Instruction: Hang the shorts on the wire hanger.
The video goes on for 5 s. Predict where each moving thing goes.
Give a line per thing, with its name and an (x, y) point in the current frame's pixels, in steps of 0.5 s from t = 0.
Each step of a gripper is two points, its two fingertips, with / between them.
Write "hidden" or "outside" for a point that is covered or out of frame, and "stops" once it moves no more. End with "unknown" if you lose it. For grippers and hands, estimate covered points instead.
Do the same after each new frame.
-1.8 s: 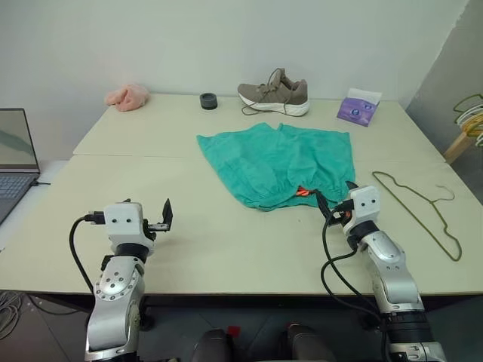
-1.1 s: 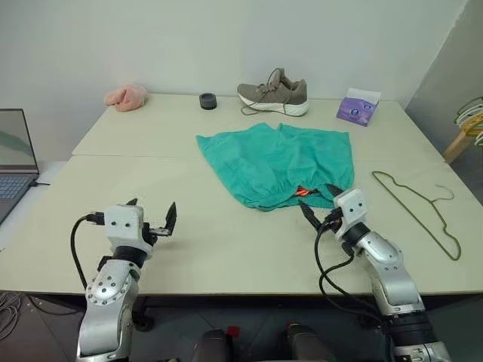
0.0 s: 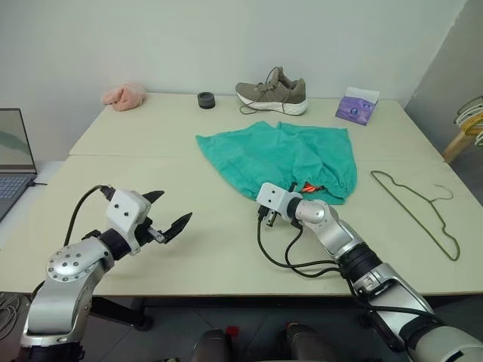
teal shorts: (282, 161) (276, 165) (272, 172) (269, 179) (277, 187) (281, 170) (257, 95) (238, 132) (244, 212) (246, 233) (246, 233)
olive green wire hanger: (423, 210) (414, 204) (407, 198) (399, 193) (394, 192) (392, 192) (392, 190) (392, 187) (400, 195) stops
left gripper: (165, 192)/(192, 213) (177, 187)/(196, 204) (185, 186)/(195, 195) (193, 185)/(194, 187) (192, 203)/(193, 205) (200, 166)/(201, 169) (180, 63)/(181, 67) (172, 143)/(173, 147) (196, 268)/(197, 273) (201, 307)/(201, 313) (206, 288)/(206, 307)
right gripper: (268, 202)/(285, 189) (267, 204)/(276, 195) (267, 211)/(272, 203) (267, 217)/(267, 210) (292, 219)/(292, 214) (299, 170)/(299, 165) (271, 50)/(271, 46) (269, 124)/(269, 120) (293, 238)/(292, 233) (306, 261)/(304, 256) (303, 229)/(309, 219)

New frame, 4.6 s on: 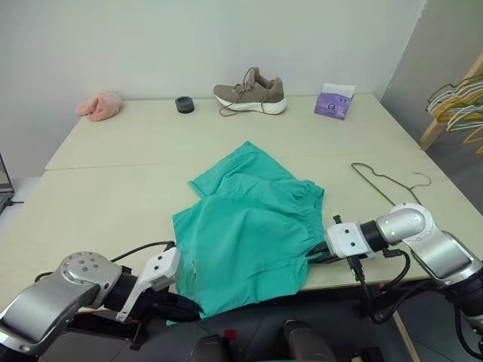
teal shorts: (246, 233) (246, 233) (246, 234) (245, 232) (245, 228) (242, 229) (232, 232) (228, 234) (233, 232) stops
olive green wire hanger: (402, 199) (400, 197) (397, 195) (396, 194) (396, 192) (396, 192) (382, 186) (376, 185) (365, 193) (361, 159) (305, 142)
left gripper: (202, 309)/(201, 315) (207, 280)/(208, 304) (212, 259)/(212, 301) (221, 254)/(220, 298) (231, 237)/(233, 279) (243, 207)/(252, 243) (266, 172)/(279, 207) (269, 173)/(281, 210) (258, 173)/(271, 207) (227, 148)/(246, 171) (237, 156)/(253, 174)
right gripper: (307, 261)/(306, 256) (301, 217)/(310, 206) (299, 175)/(317, 160) (307, 182)/(319, 173) (307, 183)/(313, 177) (334, 196)/(350, 175) (398, 200)/(416, 185) (386, 199)/(394, 197) (386, 206)/(389, 203) (392, 164)/(394, 161) (338, 126)/(341, 123)

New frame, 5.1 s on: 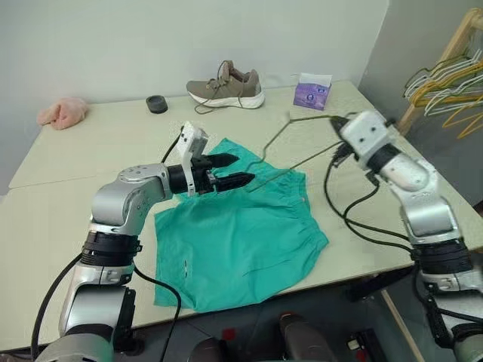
olive green wire hanger: (296, 140) (270, 143) (270, 146) (271, 162) (271, 177) (275, 188) (276, 195) (281, 188) (339, 199) (359, 216) (361, 218)
left gripper: (239, 158)/(255, 176) (249, 178)/(260, 194) (252, 190)/(253, 192) (245, 195)/(246, 197) (238, 200)/(238, 203) (236, 204)/(236, 207) (237, 207)/(237, 210) (223, 162)/(235, 181) (202, 187)/(213, 204) (213, 238)/(218, 258) (213, 248)/(218, 270)
right gripper: (330, 121)/(332, 118) (297, 117)/(298, 114) (294, 123)/(296, 118) (295, 158)/(299, 140) (296, 193)/(302, 163) (296, 210)/(297, 192) (297, 208)/(298, 205) (306, 207)/(306, 204) (352, 225)/(354, 223) (374, 248)/(375, 246) (374, 250)/(375, 248)

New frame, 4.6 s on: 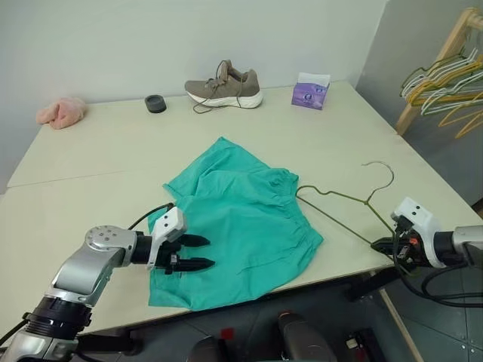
teal shorts: (230, 231) (230, 230) (230, 230) (231, 228) (232, 224) (234, 224) (228, 226) (226, 223) (227, 213) (224, 210) (217, 220)
olive green wire hanger: (357, 215) (362, 218) (363, 223) (348, 229) (334, 209) (324, 203) (311, 199) (297, 183) (287, 163) (272, 156) (257, 162)
left gripper: (211, 242)/(215, 262) (214, 250)/(218, 272) (217, 245)/(223, 267) (217, 193)/(228, 211) (212, 182)/(225, 200) (250, 242)/(257, 263) (252, 256)/(256, 281) (253, 258)/(257, 284) (244, 224)/(253, 247) (225, 167)/(236, 193) (198, 112)/(205, 150)
right gripper: (371, 246)/(372, 244) (375, 251)/(376, 249) (376, 257)/(377, 255) (359, 261)/(360, 259) (339, 240)/(340, 238) (326, 233)/(327, 231) (315, 228)/(316, 226) (296, 209)/(296, 207) (283, 191)/(284, 189) (277, 185)/(278, 183) (278, 187)/(279, 185)

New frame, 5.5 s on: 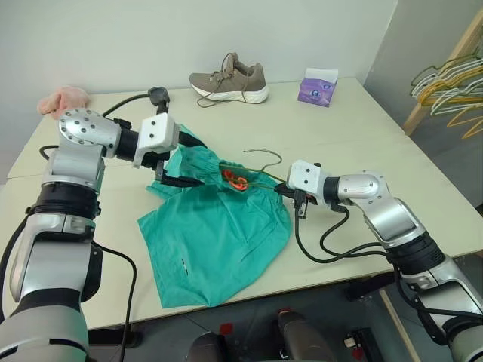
teal shorts: (214, 222) (211, 224) (211, 225) (210, 221) (209, 216) (220, 213) (237, 213) (238, 216) (240, 218) (247, 222) (252, 228)
olive green wire hanger: (251, 173) (248, 176) (247, 176) (247, 163) (248, 143) (245, 143) (237, 148) (233, 156) (235, 163) (246, 172) (254, 180)
left gripper: (208, 149)/(205, 184) (209, 168)/(208, 184) (206, 177)/(206, 182) (207, 170)/(207, 174) (209, 158)/(210, 162) (206, 162)/(207, 166) (198, 174)/(198, 177) (192, 177)/(192, 180) (192, 180)/(192, 183) (204, 188)/(204, 191) (212, 195)/(212, 198)
right gripper: (274, 189)/(275, 186) (272, 188)/(273, 185) (289, 195)/(292, 176) (287, 202)/(297, 178) (263, 207)/(286, 190) (286, 195)/(289, 192) (305, 178)/(306, 174) (305, 177)/(307, 174) (302, 176)/(306, 172) (291, 180)/(301, 171) (290, 194)/(301, 177)

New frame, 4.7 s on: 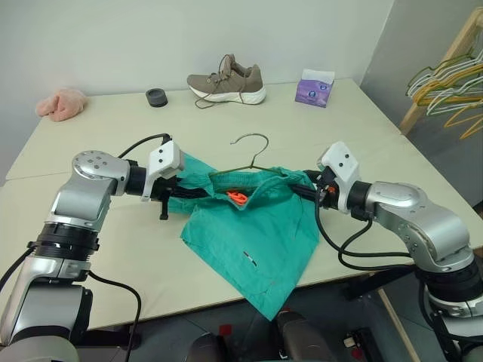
teal shorts: (250, 224) (253, 231) (255, 237) (255, 231) (264, 226) (320, 242) (409, 246) (466, 239) (462, 243) (460, 247) (466, 272)
olive green wire hanger: (251, 176) (257, 183) (262, 189) (261, 178) (290, 173) (379, 207) hidden hidden hidden hidden hidden
left gripper: (209, 192)/(209, 195) (214, 197)/(214, 200) (218, 201)/(218, 204) (196, 164)/(204, 183) (180, 152)/(194, 177) (236, 180)/(243, 211) (311, 175)/(317, 213) (352, 145)/(364, 186) (365, 129)/(379, 173) (379, 128)/(393, 173) (383, 129)/(397, 174)
right gripper: (289, 186)/(303, 171) (291, 198)/(300, 181) (291, 206)/(295, 193) (292, 202)/(294, 196) (312, 207)/(314, 204) (378, 249)/(380, 245) outside outside outside outside outside

